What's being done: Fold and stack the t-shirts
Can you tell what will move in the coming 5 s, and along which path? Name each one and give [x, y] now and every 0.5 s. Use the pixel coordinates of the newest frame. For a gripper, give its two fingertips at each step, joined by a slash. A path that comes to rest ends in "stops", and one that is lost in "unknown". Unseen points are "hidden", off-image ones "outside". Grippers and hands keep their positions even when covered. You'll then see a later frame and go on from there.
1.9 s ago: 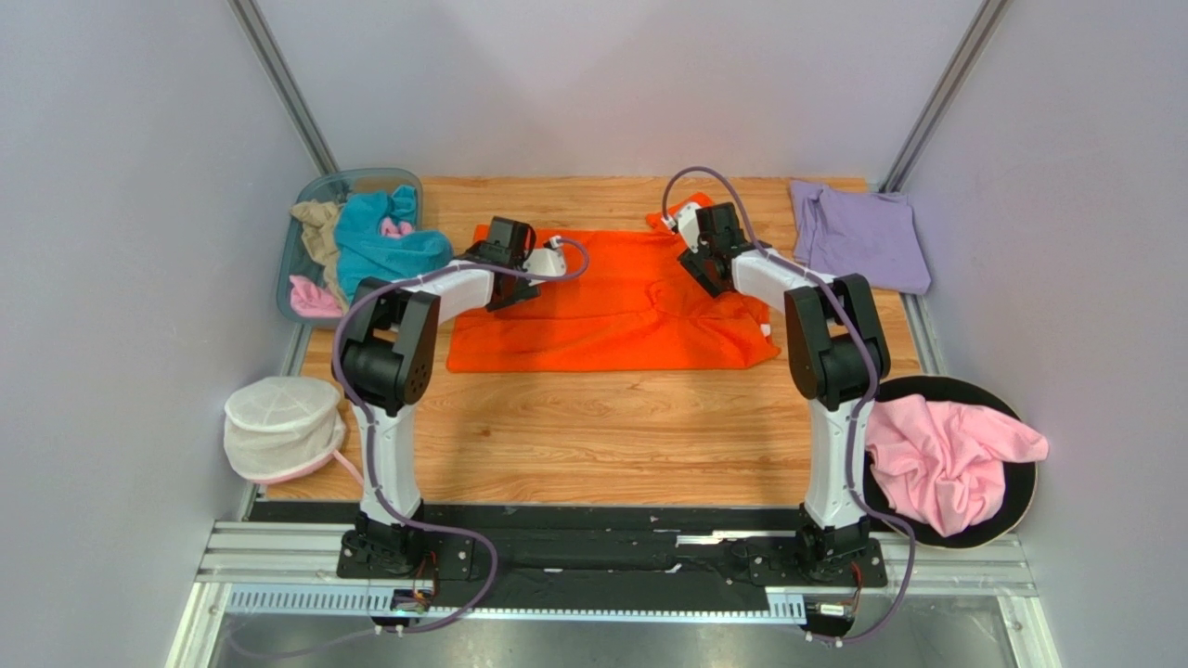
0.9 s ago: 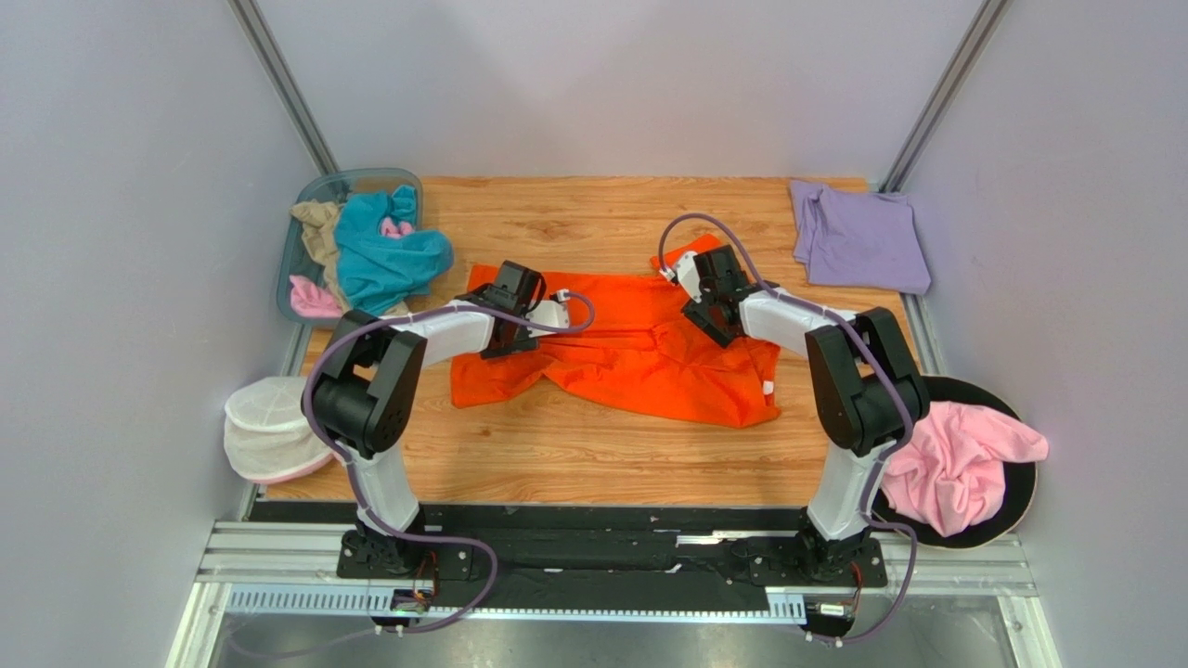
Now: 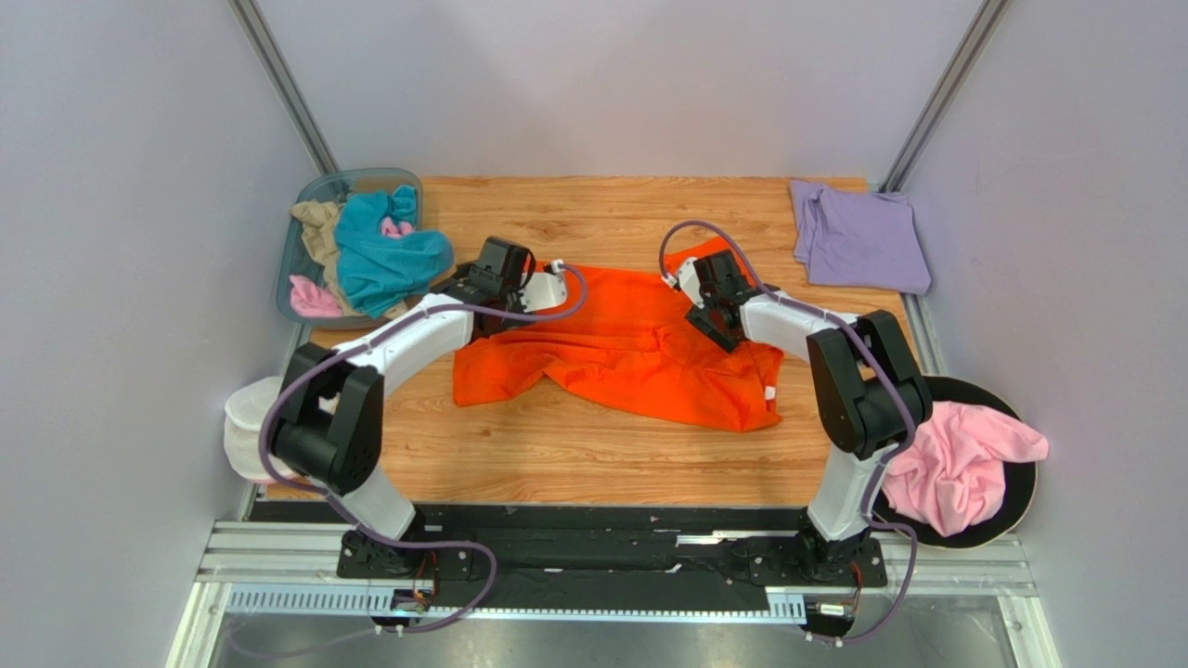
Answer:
orange t-shirt: [622, 343] [622, 341] [623, 342] [627, 347] [631, 360] [626, 380] [624, 393] [618, 395] stops
robot's left gripper: [472, 276]/[483, 315] [482, 335]/[490, 375] [486, 345]/[493, 384] [485, 351]/[491, 391] [480, 373]/[485, 415] [470, 400]/[476, 444] [468, 411]/[471, 455] [466, 417]/[465, 462] [482, 378]/[485, 425] [503, 315]/[512, 367] [511, 323]/[516, 373]
robot's right gripper: [736, 337]/[758, 312] [737, 335]/[758, 310] [737, 335]/[758, 310] [743, 346]/[764, 321] [748, 356]/[770, 331] [742, 373]/[762, 345] [742, 388]/[761, 359] [738, 375]/[758, 346] [739, 312]/[771, 287] [714, 286]/[743, 274] [709, 291]/[735, 282]

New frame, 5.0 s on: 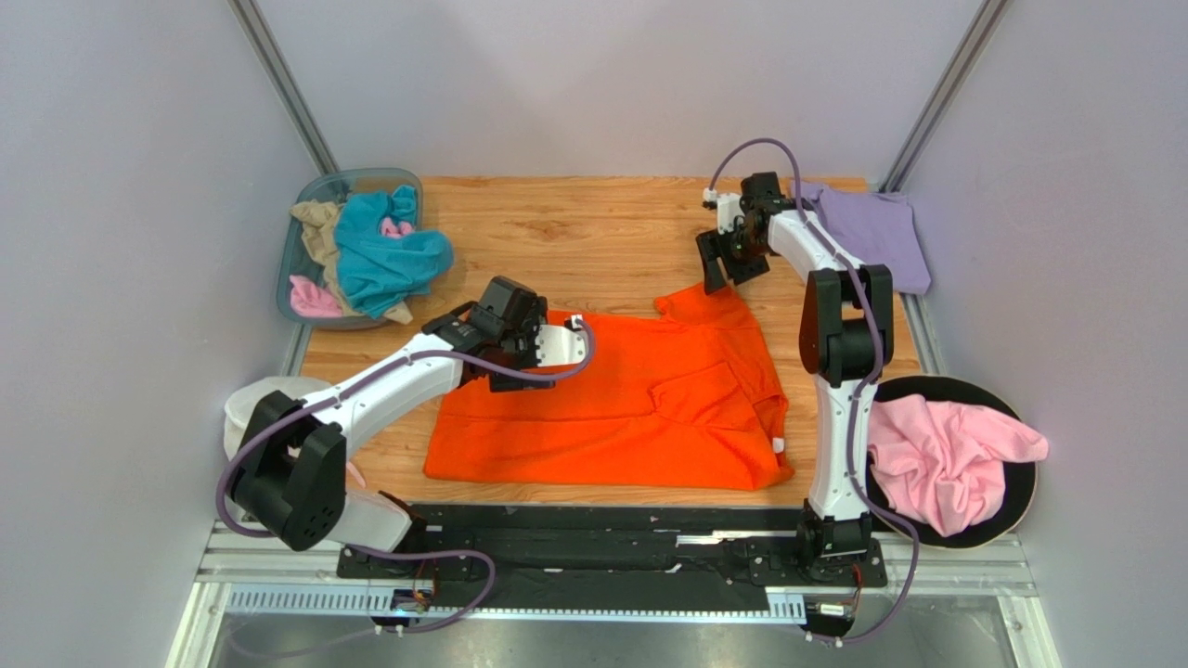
robot's left gripper: [511, 323]/[516, 373] [500, 311]/[507, 360] [482, 286]/[493, 333] [482, 266]/[493, 304] [471, 278]/[480, 313] [466, 286]/[473, 320] [472, 300]/[475, 318] [476, 313]/[476, 313] [482, 317]/[482, 317] [472, 310]/[472, 310] [459, 341]/[459, 341]
robot's right gripper: [709, 291]/[735, 282] [710, 288]/[725, 283] [718, 287]/[718, 287] [721, 303]/[721, 303] [723, 304]/[723, 304] [722, 306]/[722, 306] [722, 308]/[722, 308] [724, 304]/[724, 304] [730, 292]/[730, 292] [729, 319]/[729, 319] [738, 338]/[738, 338]

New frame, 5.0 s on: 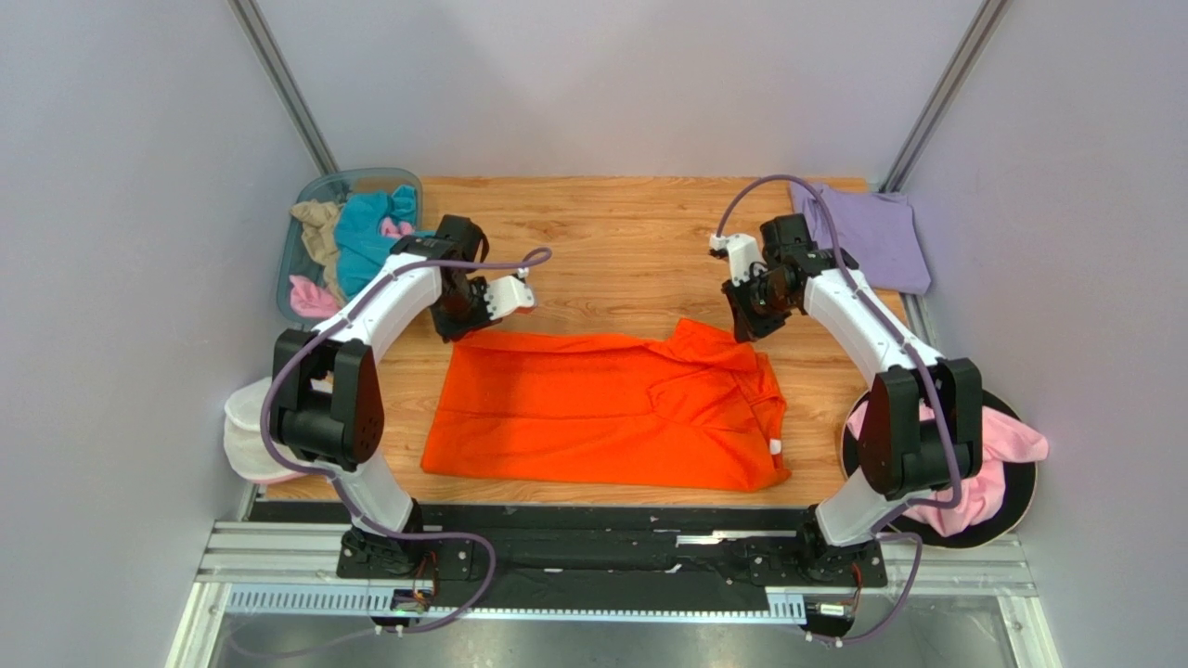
orange t-shirt: [609, 410] [605, 421] [605, 423] [604, 425] [603, 429] [602, 432] [600, 437] stops
robot's left gripper: [459, 340]/[459, 340] [457, 364]/[457, 364] [452, 381]/[452, 381] [450, 389]/[450, 389] [449, 403]/[449, 403] [449, 416]/[449, 416] [444, 409]/[451, 432] [440, 396]/[453, 439] [440, 382]/[454, 425] [439, 371]/[453, 414] [437, 370]/[451, 413]
robot's right gripper: [737, 338]/[738, 338] [740, 367]/[740, 367] [746, 385]/[746, 384] [748, 396]/[748, 396] [746, 410]/[746, 410] [747, 419]/[747, 419] [752, 431]/[752, 431] [748, 439]/[748, 439] [740, 438]/[740, 438] [736, 452]/[736, 452] [736, 464]/[736, 464]

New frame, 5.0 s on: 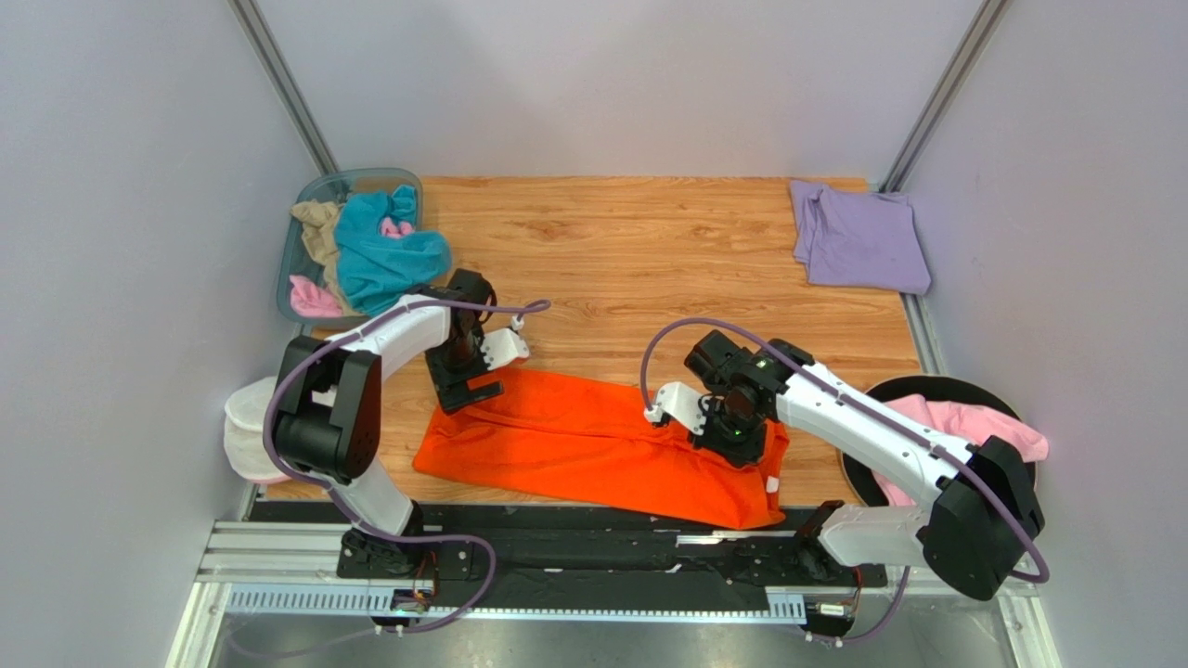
robot's right gripper: [736, 465]/[736, 465] [735, 484]/[737, 464] [721, 449]/[725, 428] [693, 438]/[697, 418] [690, 431]/[690, 431] [689, 437]/[689, 437] [680, 478]/[680, 477] [682, 490]/[682, 471] [693, 459]/[694, 439] [716, 448]/[719, 430] [708, 472]/[709, 454]

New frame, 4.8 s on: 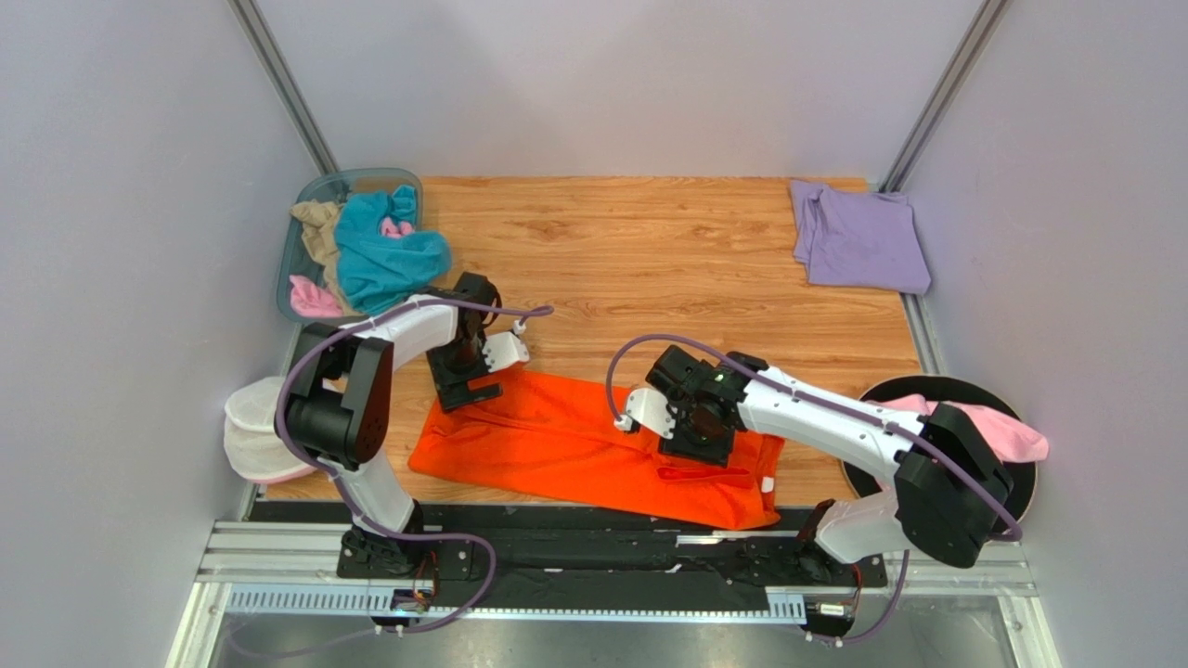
orange t-shirt: [596, 449] [592, 449] [588, 446] [588, 435] [592, 407] [595, 377] [600, 357] stops
robot's left gripper: [435, 368]/[448, 411] [434, 367]/[446, 409] [432, 361]/[444, 402] [433, 357]/[445, 398] [430, 363]/[441, 405] [433, 359]/[444, 401] [446, 330]/[461, 372] [487, 302]/[495, 347] [526, 323]/[526, 366] [530, 304]/[531, 348] [529, 311]/[525, 356]
robot's right gripper: [710, 463]/[712, 445] [704, 484]/[704, 466] [696, 496]/[696, 480] [698, 484]/[699, 471] [704, 422]/[707, 410] [713, 351]/[716, 340] [720, 334]/[724, 323] stops

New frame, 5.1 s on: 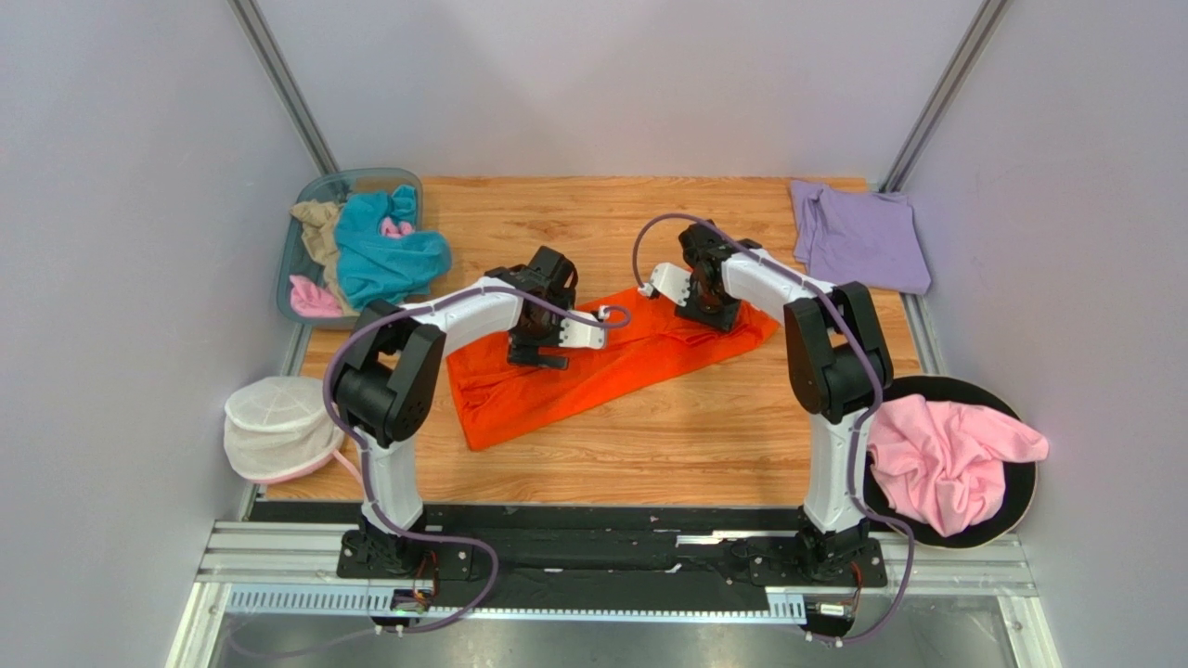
orange t-shirt: [601, 358] [607, 349] [616, 345] [624, 344] [635, 346] [644, 339] stops
robot's left gripper: [529, 314]/[524, 359] [542, 323]/[531, 368] [571, 332]/[554, 375] [604, 350]/[579, 390] [636, 369]/[607, 407] [660, 361]/[634, 400] [658, 359]/[634, 401] [649, 352]/[629, 398] [601, 329]/[594, 386] [566, 362]/[576, 419] [591, 412]/[596, 456]
robot's right gripper: [726, 330]/[729, 319] [723, 297]/[725, 287] [722, 271]/[724, 261] [708, 250]/[709, 240] [677, 241]/[680, 231] [663, 228]/[666, 219] [663, 232]/[669, 212] [662, 243]/[679, 200] [716, 281]/[742, 236] [736, 411]/[755, 361] [718, 462]/[720, 413]

